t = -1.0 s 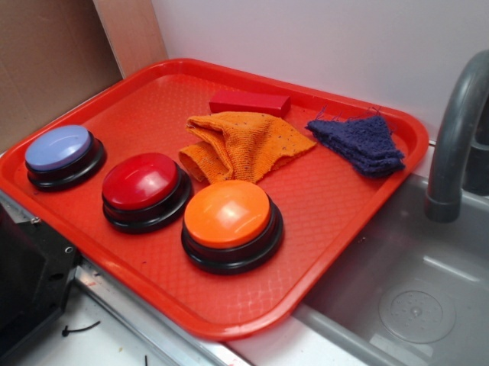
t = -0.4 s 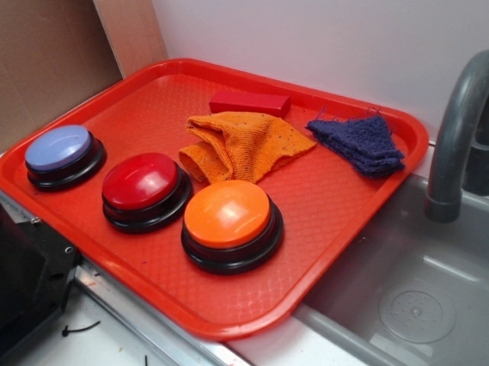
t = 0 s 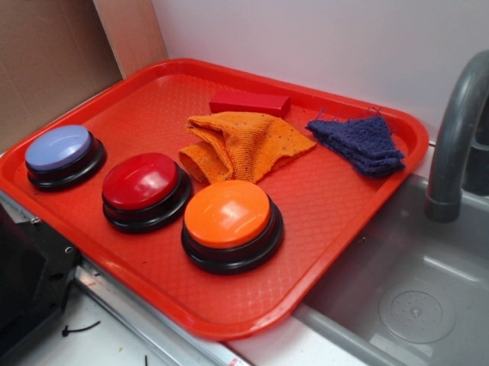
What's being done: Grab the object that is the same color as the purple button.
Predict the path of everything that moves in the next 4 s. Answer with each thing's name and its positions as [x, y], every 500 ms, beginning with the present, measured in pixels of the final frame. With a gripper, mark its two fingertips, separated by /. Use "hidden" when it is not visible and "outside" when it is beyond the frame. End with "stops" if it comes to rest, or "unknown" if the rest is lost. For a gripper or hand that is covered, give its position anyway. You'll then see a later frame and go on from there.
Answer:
black robot gripper: outside [231, 55]/[293, 29] [294, 107]/[353, 88] [332, 143]/[389, 130] [344, 156]/[391, 144] outside outside outside outside

